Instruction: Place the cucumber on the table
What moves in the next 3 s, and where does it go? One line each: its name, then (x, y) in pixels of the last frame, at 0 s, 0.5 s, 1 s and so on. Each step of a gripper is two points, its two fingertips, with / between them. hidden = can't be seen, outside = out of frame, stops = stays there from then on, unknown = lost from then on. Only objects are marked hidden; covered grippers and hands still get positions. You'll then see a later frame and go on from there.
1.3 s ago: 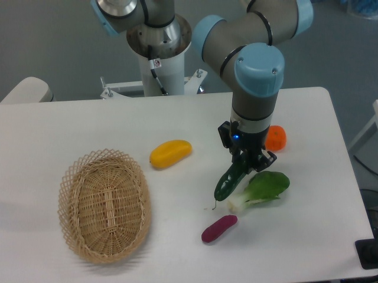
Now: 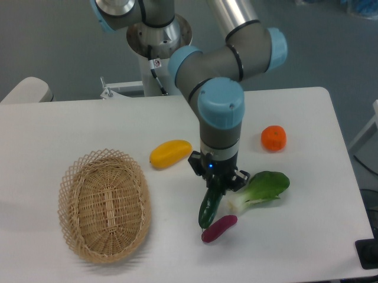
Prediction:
green cucumber: (213, 200) (195, 198) (186, 198) stops
gripper: (221, 191)/(215, 188) (198, 194)/(193, 192) (186, 189)/(181, 188) (203, 196)/(172, 188) (228, 200)/(194, 188) (281, 176)/(250, 157) (316, 151)/(288, 128)

